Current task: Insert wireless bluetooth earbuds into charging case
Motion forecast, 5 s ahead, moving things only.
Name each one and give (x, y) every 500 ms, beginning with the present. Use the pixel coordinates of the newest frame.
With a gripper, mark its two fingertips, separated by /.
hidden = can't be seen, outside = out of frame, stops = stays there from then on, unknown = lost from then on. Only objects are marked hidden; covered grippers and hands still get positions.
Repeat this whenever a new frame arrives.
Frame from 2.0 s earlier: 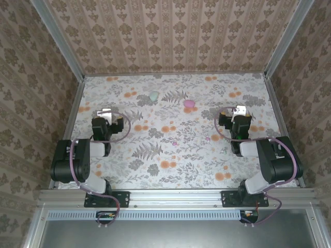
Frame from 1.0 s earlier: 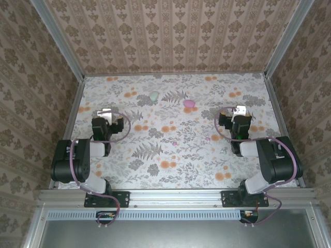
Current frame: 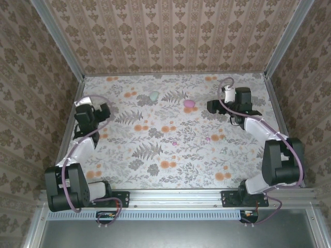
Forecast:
pink charging case: (189, 104) (189, 104) (189, 104) (189, 104) (189, 104) (188, 104) (187, 105) (185, 107) (182, 109) (182, 115) (180, 116)
robot's left gripper: (86, 110)/(103, 104) (105, 110)/(122, 105) (129, 113)/(145, 111) (129, 113)/(145, 110) (129, 113)/(145, 110) (129, 112)/(145, 109) (129, 112)/(145, 109) (130, 113)/(145, 110) (141, 113)/(154, 109) (161, 113)/(172, 110) (170, 113)/(179, 110)
robot's right gripper: (209, 102)/(222, 100) (195, 103)/(203, 100) (189, 107)/(195, 100) (186, 111)/(190, 103) (188, 110)/(192, 100) (189, 109)/(192, 101) (186, 111)/(188, 103) (185, 109)/(187, 105) (180, 113)/(182, 107) (180, 122)/(181, 115) (178, 121)/(180, 114)

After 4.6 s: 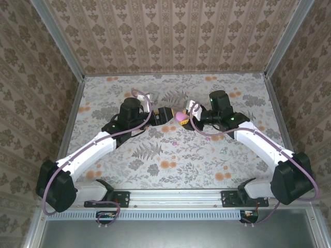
pink charging case: (182, 116) (180, 116) (179, 115) (179, 115) (178, 115) (174, 107) (170, 101) (170, 101) (171, 100) (171, 100) (169, 102)
robot's left gripper: (164, 114)/(174, 111) (171, 113)/(179, 110) (174, 112)/(180, 110) (175, 112)/(180, 111) (176, 111)/(179, 111) (166, 101)/(168, 98) (169, 101)/(170, 98) (169, 99)/(170, 97) (170, 99)/(170, 97) (169, 100)/(170, 97) (158, 100)/(163, 94)
robot's right gripper: (179, 122)/(181, 114) (178, 121)/(180, 113) (176, 119)/(178, 111) (175, 116)/(178, 109) (174, 118)/(177, 109) (186, 111)/(191, 100) (175, 109)/(180, 95) (172, 108)/(174, 96) (170, 107)/(172, 97) (170, 106)/(172, 96) (170, 107)/(170, 100)

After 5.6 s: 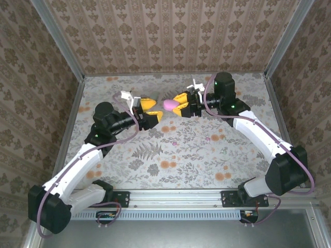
robot's left gripper: (157, 102)/(163, 112) (166, 109)/(169, 120) (166, 109)/(169, 120) (168, 109)/(171, 119) (168, 109)/(171, 119) (169, 108)/(172, 117) (169, 109)/(171, 115) (169, 106)/(171, 112) stops
robot's right gripper: (173, 109)/(173, 103) (173, 111)/(172, 105) (173, 115)/(172, 108) (172, 115)/(171, 108) (172, 115)/(171, 108) (172, 114)/(171, 108) (172, 115)/(171, 107) (177, 113)/(179, 100) (180, 109)/(185, 103) (175, 110)/(181, 105) (176, 110)/(181, 104)

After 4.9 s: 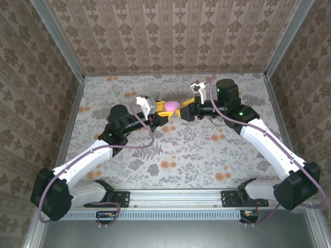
robot's right gripper: (176, 110)/(181, 105) (175, 107)/(182, 102) (176, 100)/(183, 95) (175, 96)/(184, 91) (181, 102)/(189, 93) (178, 98)/(183, 99) (174, 101)/(177, 105) (174, 101)/(175, 104) (174, 101)/(175, 103) stops

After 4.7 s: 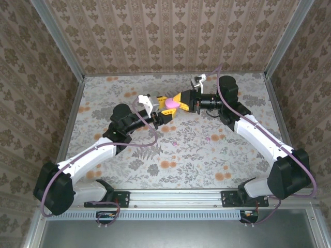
robot's right gripper: (174, 100)/(174, 102) (176, 98)/(178, 103) (183, 104)/(189, 103) (180, 107)/(186, 105) (179, 105)/(186, 103) (179, 95)/(185, 94) (180, 91)/(187, 91) (204, 92)/(211, 93) (210, 128)/(216, 131) (205, 136)/(212, 139) (201, 139)/(208, 141)

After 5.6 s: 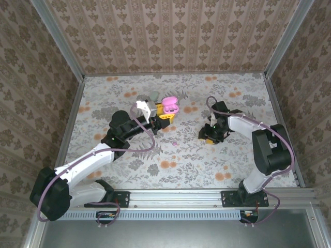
pink charging case: (170, 105) (171, 106) (171, 106) (172, 105) (172, 105) (174, 108) (176, 111) (178, 113) stops
pink earbud: (208, 139) (208, 139) (208, 139) (208, 139) (207, 137) hidden (195, 117) (187, 118) hidden hidden hidden
robot's left gripper: (171, 107)/(174, 113) (171, 108)/(175, 114) (171, 109)/(175, 115) (172, 108)/(175, 114) (172, 108)/(175, 114) (174, 110)/(177, 116) (176, 113)/(180, 118) (178, 115)/(181, 120) stops
robot's right gripper: (199, 138)/(206, 141) (205, 137)/(209, 139) (204, 137)/(208, 139) (203, 136)/(207, 138) (203, 136)/(206, 137) (201, 123)/(204, 124) (194, 114)/(197, 114) (188, 116)/(191, 115) (181, 115)/(184, 115) (178, 114)/(181, 113) (177, 115)/(180, 114)

